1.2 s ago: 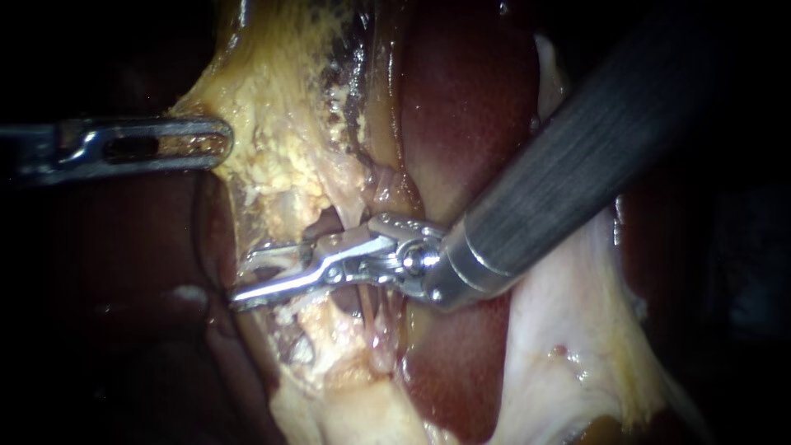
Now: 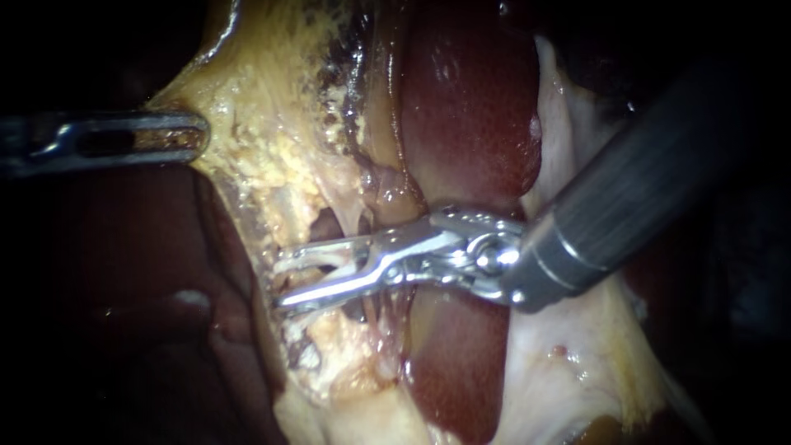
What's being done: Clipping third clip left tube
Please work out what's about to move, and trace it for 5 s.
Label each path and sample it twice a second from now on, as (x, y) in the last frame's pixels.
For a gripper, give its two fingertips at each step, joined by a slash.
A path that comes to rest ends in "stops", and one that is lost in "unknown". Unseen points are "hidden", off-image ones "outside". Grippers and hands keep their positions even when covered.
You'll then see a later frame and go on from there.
white surgical clip: (316, 272) (352, 245) (348, 255) (333, 273) (312, 290) (281, 299) (255, 297) (245, 269) (245, 243) stops
right gripper: (276, 257)/(276, 304) (314, 226)/(315, 275) (313, 234)/(310, 287) (303, 251)/(293, 308) (278, 270)/(275, 324) (239, 284)/(248, 331) (212, 284)/(223, 330) (203, 257)/(211, 296) (206, 233)/(210, 261) (209, 234)/(214, 256) (210, 239)/(213, 252)

